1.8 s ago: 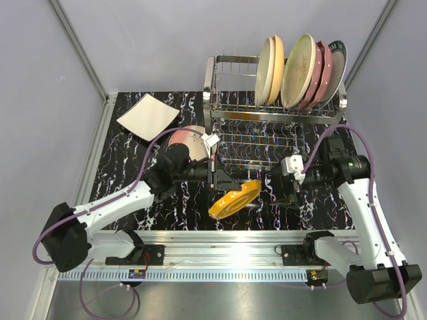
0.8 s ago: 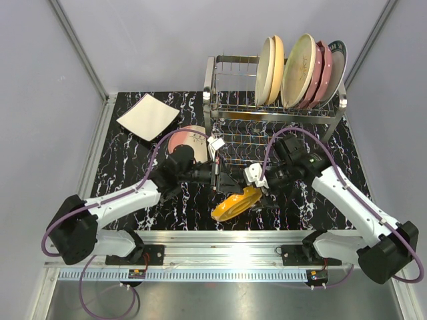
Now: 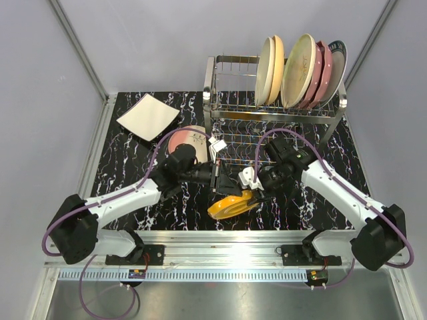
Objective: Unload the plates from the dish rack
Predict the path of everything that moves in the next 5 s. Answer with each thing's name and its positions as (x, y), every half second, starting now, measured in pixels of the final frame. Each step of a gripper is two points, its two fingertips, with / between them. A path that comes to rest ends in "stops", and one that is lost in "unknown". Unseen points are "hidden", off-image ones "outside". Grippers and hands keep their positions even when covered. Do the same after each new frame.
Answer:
orange polka-dot plate: (234, 204) (241, 203) (262, 194) hidden hidden hidden (336, 199) (339, 198) (337, 199) (335, 202) (334, 203)
robot's left gripper: (242, 193)/(242, 193) (241, 188)/(244, 192) (222, 178)/(230, 190) (190, 160)/(209, 176) (180, 158)/(200, 174) (177, 158)/(198, 173) stops
robot's right gripper: (247, 204)/(244, 198) (251, 207)/(248, 200) (263, 200)/(262, 193) (287, 202)/(288, 195) (303, 210)/(305, 204) (307, 207)/(310, 201) (319, 208)/(322, 203) (325, 203)/(328, 198) (322, 206)/(327, 198) (316, 216)/(327, 199) (313, 219)/(326, 200)

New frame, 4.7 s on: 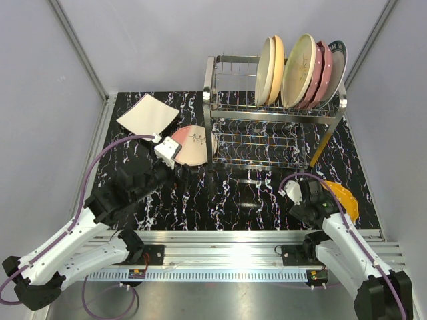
small round cream plate: (266, 71) (266, 71) (266, 71) (266, 71) (266, 71) (266, 71) (267, 71) (268, 71) (265, 68) (250, 47) (240, 35)
robot's left gripper: (176, 156)/(197, 172) (177, 156)/(198, 172) (180, 144)/(202, 160) (214, 95)/(237, 112) (249, 75)/(266, 87) (257, 78)/(267, 86) (263, 78)/(271, 84) (269, 81)/(271, 84) (270, 80)/(270, 80) (258, 57)/(258, 57) (246, 40)/(246, 40)
robot's right gripper: (314, 218)/(327, 199) (311, 219)/(323, 200) (305, 206)/(315, 185) (293, 201)/(304, 179) (274, 191)/(285, 173) (268, 199)/(277, 183) stops

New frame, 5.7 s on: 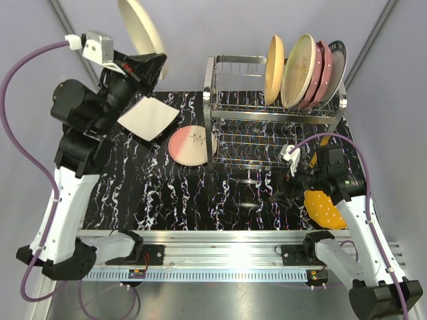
small round cream plate: (143, 37) (129, 148) (127, 165) (129, 165) (125, 164) stops
robot's left gripper: (164, 53)/(164, 53) (140, 132)/(141, 131) (140, 153)/(141, 153) (136, 159)/(148, 154) (125, 146)/(148, 142) (124, 154)/(147, 151) stops
robot's right gripper: (270, 198)/(278, 180) (270, 198)/(279, 180) (271, 197)/(280, 179) (271, 198)/(281, 178) (272, 158)/(283, 136) (250, 101)/(273, 84) (261, 66)/(294, 62) (263, 58)/(294, 58) (266, 65)/(289, 66) (280, 64)/(286, 64) (285, 44)/(290, 45)

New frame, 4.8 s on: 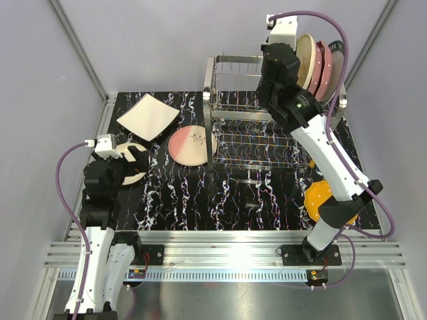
yellow plate with bear drawing: hidden (258, 47) (249, 88) (242, 144) (243, 168) (235, 172) (188, 158) (144, 153) (127, 157) (126, 160) (127, 161)
robot's left gripper: (124, 154)/(147, 151) (124, 154)/(147, 151) (141, 147)/(160, 147) (166, 144)/(175, 153) (207, 162)/(218, 168) (211, 162)/(211, 162) (158, 159)/(159, 159) (128, 170)/(129, 169) (115, 175)/(116, 172) (108, 178)/(111, 161) (103, 169)/(109, 148)
robot's right gripper: (283, 53)/(289, 53) (292, 39)/(292, 39) (283, 64)/(283, 64) (255, 123)/(255, 123) (252, 133)/(252, 133) (249, 147)/(264, 124) (269, 160)/(287, 140) (266, 180)/(281, 162) stops

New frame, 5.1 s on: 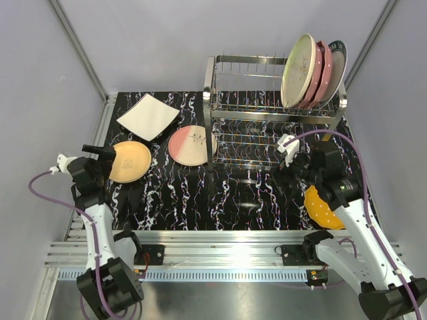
robot's left gripper: (104, 167)/(111, 147) (136, 141)/(155, 138) (141, 150)/(161, 151) (139, 151)/(160, 151) stops
robot's right gripper: (267, 180)/(281, 162) (269, 182)/(284, 164) (284, 138)/(308, 123) (288, 98)/(311, 98) (293, 88)/(312, 92) (294, 83)/(311, 87) (293, 82)/(310, 86) (293, 80)/(308, 84) (294, 76)/(306, 80) (294, 75)/(306, 78) (297, 75)/(304, 77)

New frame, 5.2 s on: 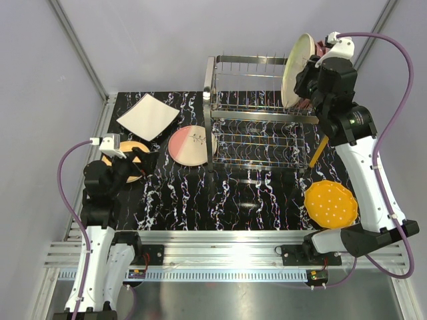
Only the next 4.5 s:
large green and cream plate: (298, 71) (298, 71) (296, 70) (296, 70) (296, 70) (297, 67) (301, 64) (306, 61) (306, 64) (305, 68)
robot's right gripper: (300, 76)/(304, 77) (300, 75)/(304, 76) (301, 72)/(305, 73) (301, 70)/(305, 70) (300, 69)/(305, 69) (303, 64)/(307, 64) (306, 59)/(311, 59) (313, 53)/(318, 53) (316, 51)/(321, 51) (319, 55)/(324, 55)

